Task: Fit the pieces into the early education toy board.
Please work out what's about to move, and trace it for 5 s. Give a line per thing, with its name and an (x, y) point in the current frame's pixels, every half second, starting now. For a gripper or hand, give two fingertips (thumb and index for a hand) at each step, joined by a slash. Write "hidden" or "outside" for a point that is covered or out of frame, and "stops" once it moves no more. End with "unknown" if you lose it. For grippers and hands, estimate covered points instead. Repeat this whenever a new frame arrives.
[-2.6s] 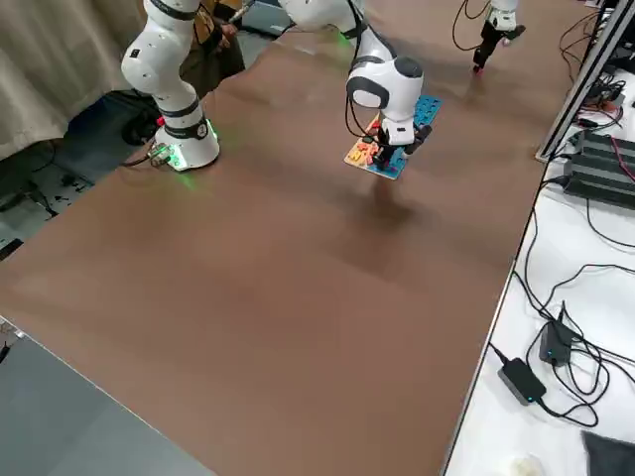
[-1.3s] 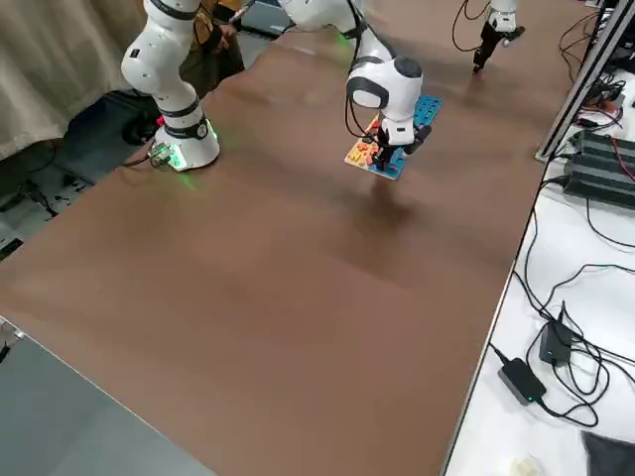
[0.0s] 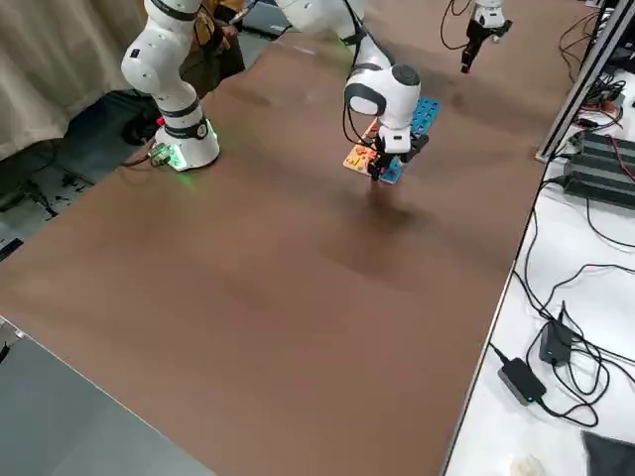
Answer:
small pink puzzle piece: (464, 71) (450, 73) (436, 74) (424, 77) (414, 81) (404, 84) (401, 85) (400, 88) (400, 91) stops
left gripper: (373, 180)/(378, 173) (375, 168)/(382, 159) (378, 155)/(385, 145) (355, 136)/(369, 121) (326, 115)/(347, 96) (298, 94)/(325, 70) (299, 93)/(327, 69) stops
right gripper: (463, 72)/(466, 70) (449, 74)/(452, 72) (434, 75)/(437, 73) (423, 78)/(426, 76) (413, 82)/(416, 80) (403, 85)/(406, 83) (400, 86)/(403, 84) (400, 89)/(403, 86) (399, 91)/(402, 89) stops

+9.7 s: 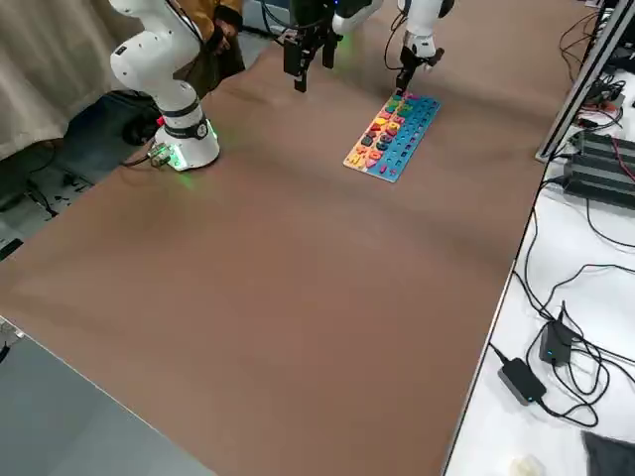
human hand: (223, 39)/(227, 49) (221, 40)/(225, 49) (219, 41)/(222, 50) (212, 50)/(214, 59) (206, 58)/(207, 67) outside outside outside (197, 71)/(199, 80) (204, 62)/(206, 71) (213, 51)/(215, 61)

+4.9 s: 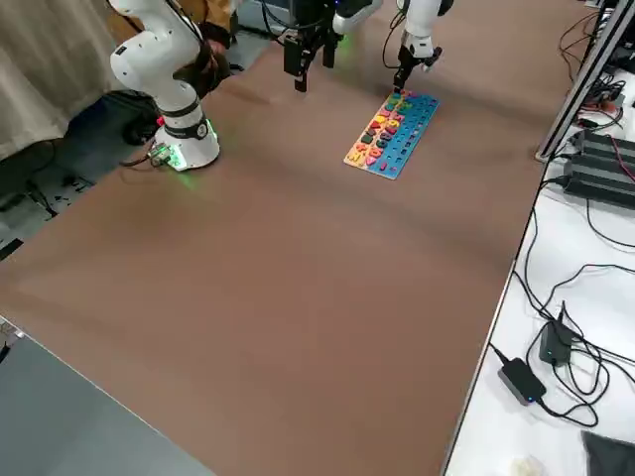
right gripper: (396, 93)/(399, 90) (396, 93)/(399, 90) (396, 93)/(399, 90) (397, 93)/(400, 90) (397, 93)/(400, 90) (398, 93)/(401, 90) (399, 93)/(402, 90) (401, 92)/(404, 88) (403, 89)/(406, 85) (405, 85)/(409, 82) (419, 70)/(423, 66)
human hand: (210, 53)/(212, 62) (222, 46)/(226, 56) (227, 43)/(231, 53) (226, 41)/(230, 51) (226, 41)/(229, 51) (225, 41)/(228, 51) (224, 41)/(227, 51) (225, 40)/(228, 50) (226, 37)/(229, 47) (227, 35)/(230, 45) (216, 36)/(218, 45)

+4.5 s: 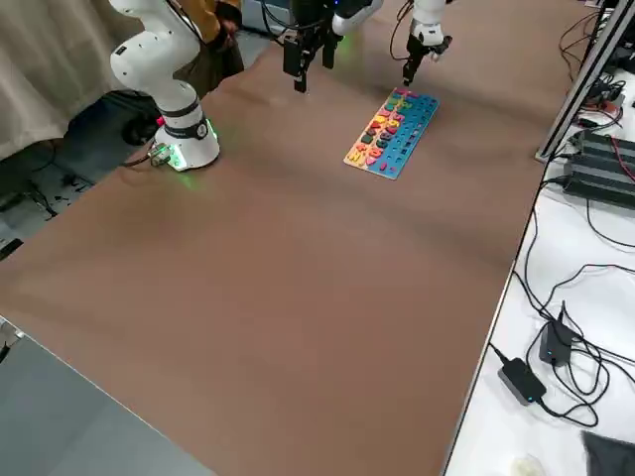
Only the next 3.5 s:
right gripper: (405, 85)/(409, 82) (419, 70)/(423, 66) outside outside outside outside outside outside

